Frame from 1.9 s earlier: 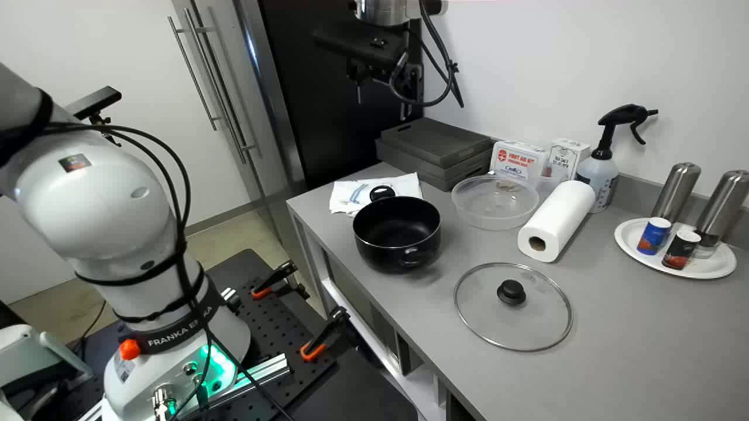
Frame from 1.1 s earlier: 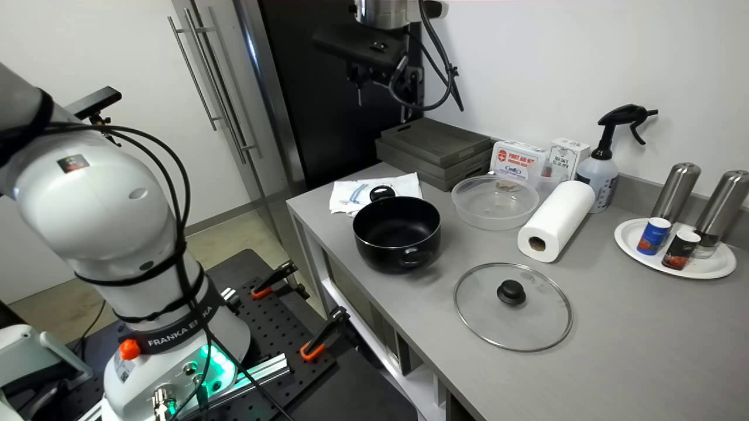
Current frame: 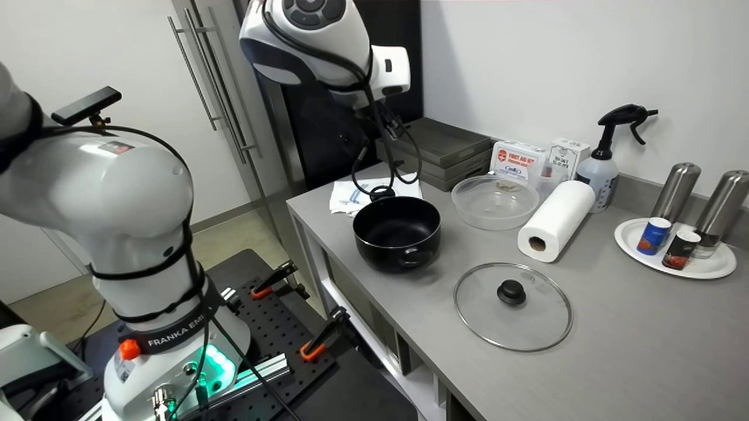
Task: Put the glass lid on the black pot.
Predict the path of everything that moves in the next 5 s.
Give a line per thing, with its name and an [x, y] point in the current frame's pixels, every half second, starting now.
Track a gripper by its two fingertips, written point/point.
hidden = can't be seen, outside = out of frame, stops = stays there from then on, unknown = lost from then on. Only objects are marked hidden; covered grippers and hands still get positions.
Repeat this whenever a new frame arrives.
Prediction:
gripper: [396, 136]/[367, 115] [390, 134]/[361, 111] [390, 133]/[362, 111] [390, 133]/[362, 111] [390, 133]/[362, 111] [404, 133]/[376, 110] [449, 138]/[426, 114] [489, 189]/[473, 161] [520, 234]/[508, 202] [537, 174]/[523, 150] [536, 157]/[523, 136]

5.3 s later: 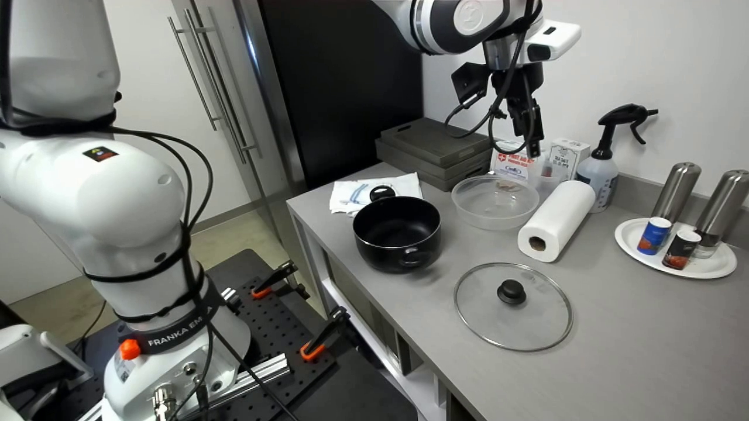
gripper: [536, 156]/[522, 136] [540, 176]/[528, 155] [543, 198]/[532, 178] [540, 223]/[531, 202] [534, 245]/[528, 223] [532, 266]/[529, 240] [521, 285]/[520, 259] [522, 301]/[523, 273] [515, 307]/[518, 278] [507, 308]/[509, 281] [509, 299]/[510, 284]

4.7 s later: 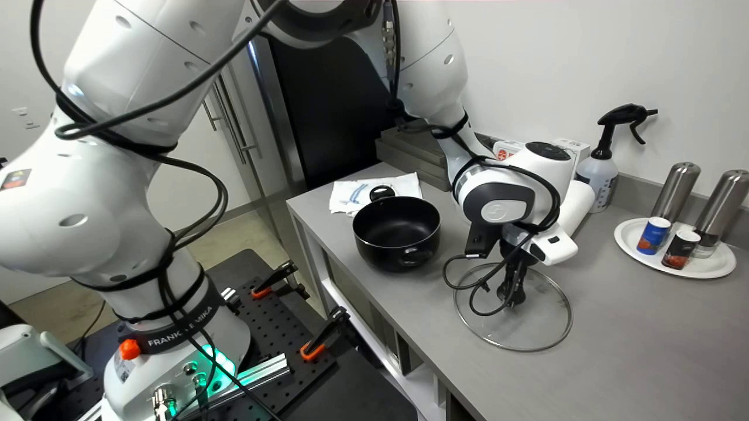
glass lid with black knob: [513, 305] [514, 305] [518, 306] [535, 292] [553, 267] [548, 235] [524, 216] [497, 208] [470, 201] [446, 201] [425, 203]
gripper: [507, 306]/[509, 284] [509, 299]/[510, 284] [512, 301]/[512, 285] [527, 289]/[525, 273] [550, 261]/[543, 245] [545, 225]/[534, 213] [524, 200]/[511, 192] [497, 188]/[484, 183] [469, 188]/[456, 185] [446, 192]/[433, 189] [426, 194]/[414, 192]

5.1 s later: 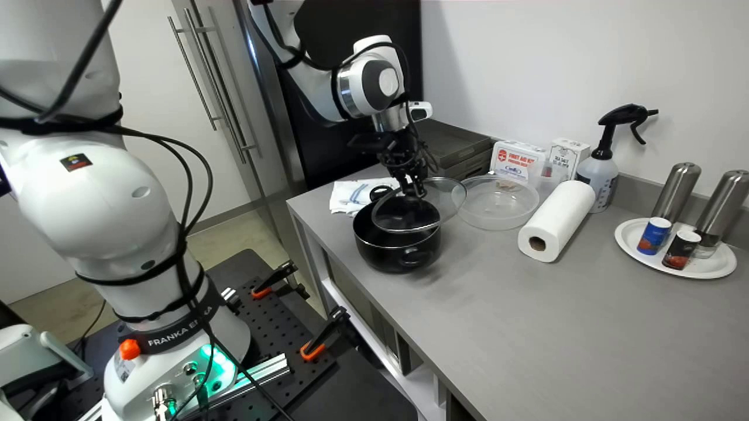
glass lid with black knob: [419, 203] [406, 204] [401, 209] [399, 216] stops
gripper: [421, 194]/[409, 192] [409, 194]/[396, 191] [406, 200]/[393, 196] [404, 211]/[391, 206] [403, 211]/[389, 207] [403, 210]/[390, 206] [403, 209]/[389, 205] [402, 207]/[389, 204] [402, 207]/[388, 203] [401, 206]/[387, 202] [405, 202]/[385, 197]

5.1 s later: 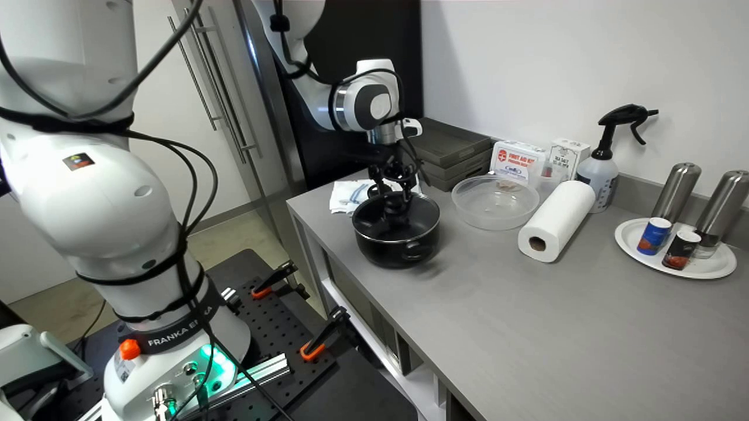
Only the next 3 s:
gripper: [407, 200]/[384, 194] [409, 197]/[384, 191] [408, 192]/[384, 187] [405, 179]/[380, 174] [408, 172]/[382, 168] [415, 171]/[389, 167] [415, 172]/[389, 167]

